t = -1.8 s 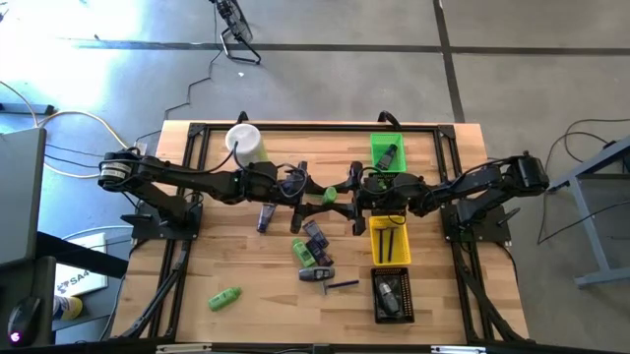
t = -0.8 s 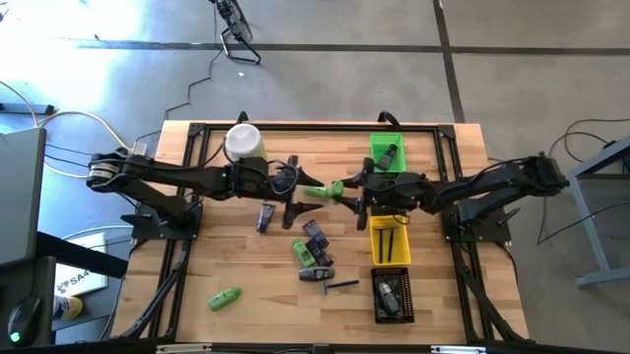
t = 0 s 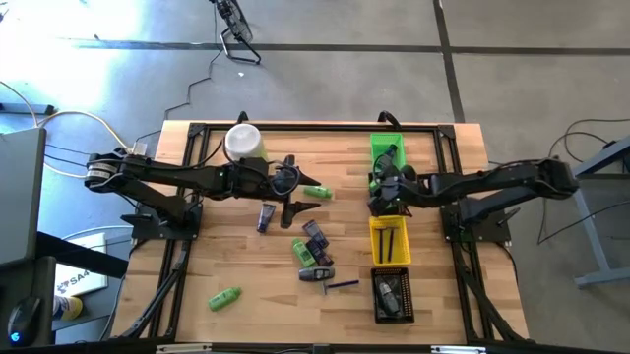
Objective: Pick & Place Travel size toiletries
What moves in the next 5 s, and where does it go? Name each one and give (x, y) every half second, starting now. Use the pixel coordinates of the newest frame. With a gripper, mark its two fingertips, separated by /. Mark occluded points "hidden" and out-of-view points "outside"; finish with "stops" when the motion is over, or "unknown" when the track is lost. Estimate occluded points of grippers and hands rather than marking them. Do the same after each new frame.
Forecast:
robot's left gripper: (321, 185)/(321, 204) (320, 185)/(321, 204) (321, 185)/(321, 204) (321, 185)/(321, 204) (318, 188)/(318, 206) (313, 185)/(315, 203) (312, 177)/(316, 194) (313, 165)/(318, 180) (319, 163)/(321, 175) (325, 175)/(326, 187) (322, 169)/(324, 181)
robot's right gripper: (370, 190)/(376, 184) (370, 190)/(381, 181) (368, 184)/(377, 176) (355, 191)/(357, 184) (342, 207)/(343, 202) (340, 207)/(341, 202) (342, 211)/(342, 206) (348, 216)/(348, 212) stops

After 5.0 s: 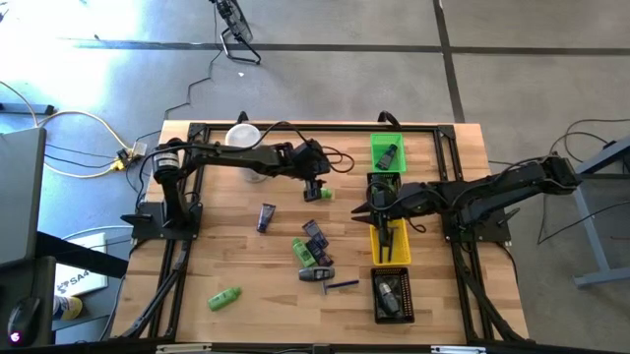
small green bottle: (317, 191) (317, 191) (318, 190) (317, 189) (318, 191) (318, 191) (317, 188) (322, 177) (313, 176) (313, 194) (319, 202)
robot's left gripper: (322, 169)/(324, 181) (319, 175)/(320, 191) (315, 184)/(316, 199) (315, 184)/(315, 199) (314, 187)/(315, 197) (314, 188)/(315, 197) (314, 185)/(315, 194) (322, 172)/(323, 182) (311, 168)/(312, 179) (312, 193)/(312, 205) (323, 194)/(326, 206)
robot's right gripper: (351, 218)/(351, 213) (352, 218)/(351, 213) (352, 218)/(352, 213) (352, 218)/(352, 213) (352, 218)/(352, 213) (352, 218)/(352, 213) (352, 218)/(352, 213) (363, 218)/(362, 214) (371, 215)/(370, 210) (371, 215)/(370, 210) (359, 216)/(358, 211)

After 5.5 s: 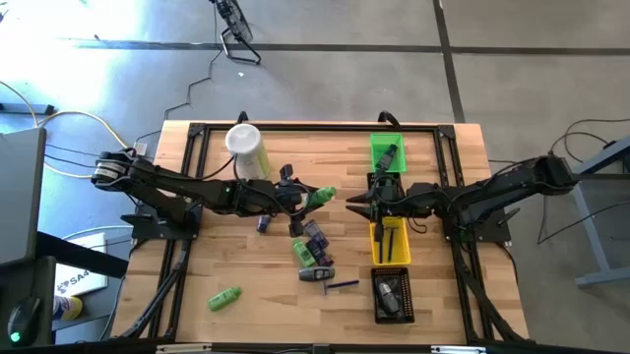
small green bottle: (320, 198) (316, 201) (306, 192) (306, 192) (307, 192) (307, 193) (307, 197) (308, 203) stops
robot's left gripper: (321, 191)/(324, 203) (319, 194)/(322, 206) (310, 184)/(313, 197) (310, 185)/(312, 198) (310, 186)/(312, 198) (310, 187)/(312, 200) (310, 191)/(312, 203) (311, 196)/(312, 209) stops
robot's right gripper: (345, 207)/(345, 202) (338, 210)/(338, 205) (338, 208)/(338, 203) (338, 193)/(338, 188) (338, 198)/(340, 180) (323, 209)/(324, 186) (303, 212)/(304, 188) (303, 215)/(302, 192) (303, 211)/(302, 193) stops

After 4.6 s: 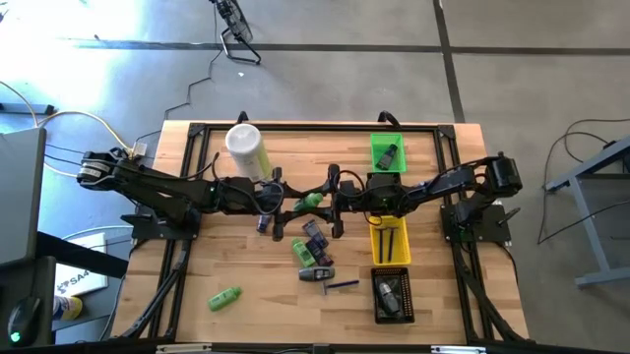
small green bottle: (308, 203) (308, 203) (308, 203) (310, 201) (335, 189) (374, 184) (380, 189) (380, 194) (382, 199) stops
robot's left gripper: (311, 197)/(312, 209) (311, 197)/(312, 210) (310, 195)/(311, 210) (309, 190)/(311, 210) (302, 183)/(305, 203) stops
robot's right gripper: (302, 208)/(302, 196) (302, 207)/(302, 195) (302, 207)/(302, 195) (302, 204)/(303, 193) (326, 191)/(329, 180) (364, 187)/(369, 178) (373, 194)/(379, 187) (377, 196)/(386, 188) (369, 184)/(380, 175) (355, 179)/(360, 172) (352, 185)/(353, 183)

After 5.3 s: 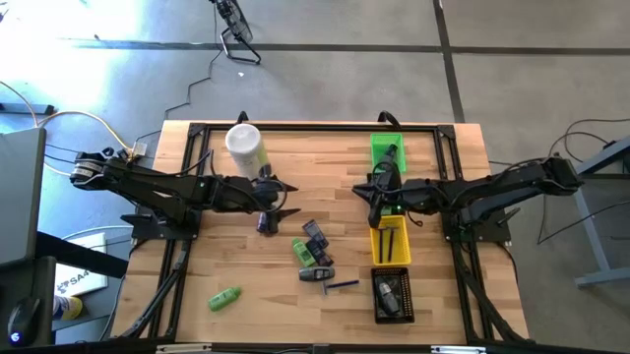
dark blue tube: (266, 217) (266, 217) hidden hidden hidden hidden hidden hidden hidden (285, 195) (299, 181)
robot's left gripper: (298, 189)/(301, 208) (274, 204)/(281, 218) (257, 206)/(269, 217) (255, 215)/(268, 224) (255, 217)/(267, 226) (256, 218)/(266, 226) (258, 219)/(264, 225) (259, 217)/(265, 223) (266, 211)/(271, 218) (277, 197)/(281, 205) (294, 182)/(299, 191)

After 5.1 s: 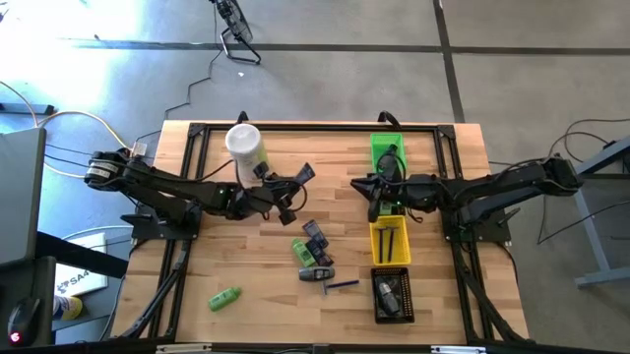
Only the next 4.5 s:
dark blue tube: (301, 178) (301, 176) (301, 176) (301, 176) (303, 177) (303, 179) (303, 180) (303, 180) (307, 178) (333, 163)
robot's right gripper: (350, 183)/(351, 181) (331, 183)/(334, 177) (319, 176)/(321, 170) (309, 174)/(311, 168) (309, 174)/(311, 170) (309, 173)/(311, 170) (310, 171)/(310, 170) (310, 171)/(310, 171) (311, 169)/(311, 169) (329, 158)/(329, 158)

